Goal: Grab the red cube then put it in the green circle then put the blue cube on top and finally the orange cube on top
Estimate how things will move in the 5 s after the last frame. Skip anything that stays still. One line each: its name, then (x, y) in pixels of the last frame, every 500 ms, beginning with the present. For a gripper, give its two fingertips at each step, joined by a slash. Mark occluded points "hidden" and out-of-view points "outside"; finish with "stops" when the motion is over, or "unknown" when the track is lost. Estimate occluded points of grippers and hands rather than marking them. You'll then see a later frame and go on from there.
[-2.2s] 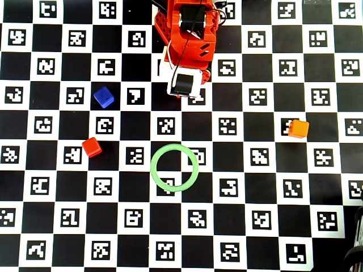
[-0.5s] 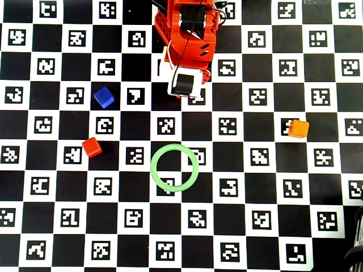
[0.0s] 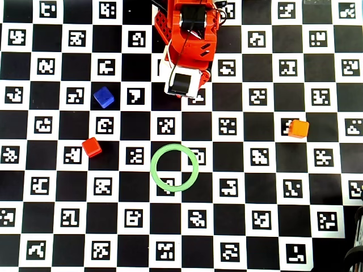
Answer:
red robot gripper: (179, 96)/(179, 94) (185, 100)/(183, 94) (171, 106)/(167, 97) (137, 136)/(138, 111) (104, 161)/(108, 122) (84, 165)/(88, 125) (87, 168)/(87, 129) (90, 174)/(89, 136) (91, 175)/(89, 138) (91, 176)/(89, 138) (96, 177)/(88, 138)

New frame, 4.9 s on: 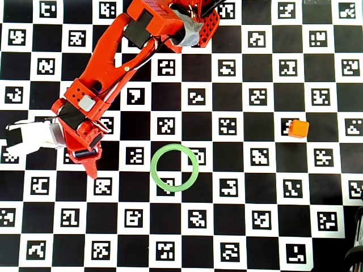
red robot gripper: (94, 178)/(88, 138) (104, 173)/(87, 138) (105, 172)/(87, 139) (102, 174)/(87, 139) (98, 163)/(88, 140) (102, 155)/(96, 139) (112, 153)/(109, 137) (157, 169)/(158, 152) (166, 174)/(168, 158) (172, 177)/(173, 161) (174, 178)/(176, 162)

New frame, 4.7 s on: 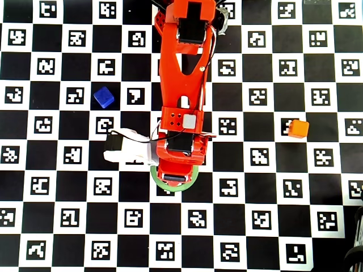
red robot gripper: (173, 178)/(175, 162) (175, 177)/(177, 162) (176, 175)/(177, 159) (177, 176)/(179, 160) (176, 176)/(178, 160) (175, 176)/(176, 160) (175, 175)/(176, 159) (174, 179)/(176, 159) (172, 185)/(176, 159) (171, 192)/(175, 158) (157, 189)/(162, 150)

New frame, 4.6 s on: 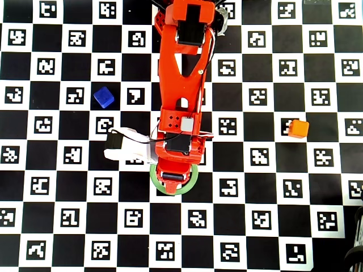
red robot gripper: (171, 193)/(175, 158) (154, 187)/(159, 149) (136, 181)/(142, 139) (119, 170)/(125, 126) (103, 139)/(104, 99) (97, 125)/(97, 88) (98, 125)/(99, 87) (98, 124)/(101, 87) (101, 123)/(103, 87) (98, 124)/(102, 87) (96, 123)/(104, 87)

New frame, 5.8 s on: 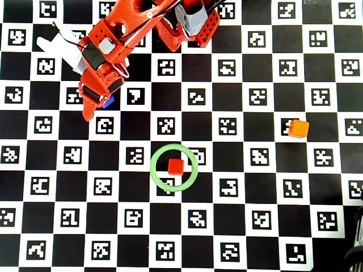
blue cube: (104, 97) (104, 97) (104, 97) (104, 97) (106, 96) (95, 98) hidden hidden hidden hidden hidden
red robot gripper: (87, 120)/(109, 90) (81, 118)/(110, 91) (81, 115)/(111, 91) (94, 106)/(112, 91) (99, 101)/(112, 91) (88, 104)/(102, 93) (110, 132)/(118, 118) (133, 148)/(138, 132) (153, 159)/(157, 143) (174, 170)/(175, 153) (173, 172)/(175, 156)

